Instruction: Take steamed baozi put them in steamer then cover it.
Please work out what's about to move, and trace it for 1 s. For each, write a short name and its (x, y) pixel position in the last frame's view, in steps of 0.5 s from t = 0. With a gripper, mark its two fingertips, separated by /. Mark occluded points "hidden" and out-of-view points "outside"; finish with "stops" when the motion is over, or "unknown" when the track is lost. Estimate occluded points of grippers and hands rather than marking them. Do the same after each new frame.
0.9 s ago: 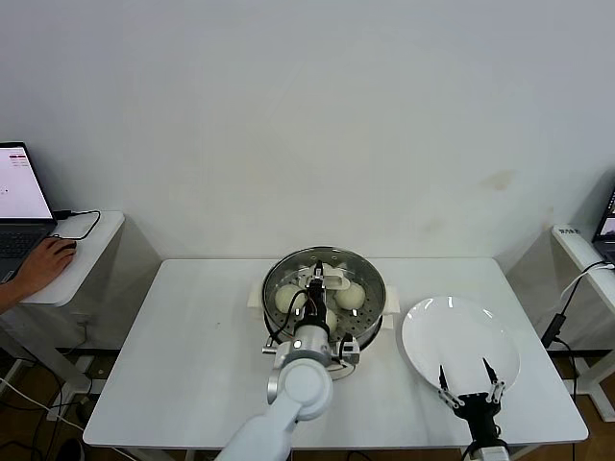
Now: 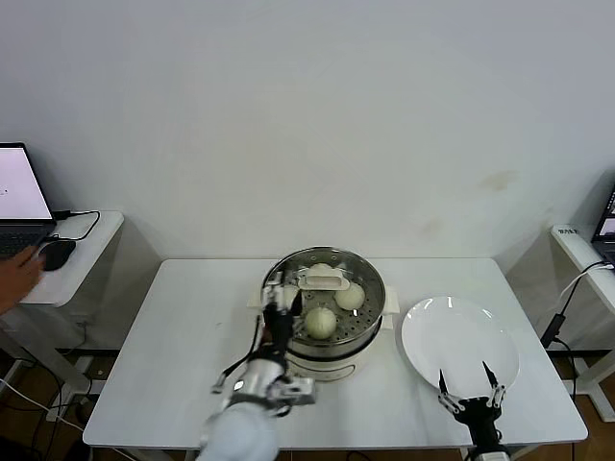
robot's left gripper: (297, 261)/(309, 289) (207, 295)/(250, 313) (174, 353)/(219, 356)
robot's right gripper: (488, 365)/(446, 370) (481, 366)/(440, 374) (471, 380)/(430, 389)

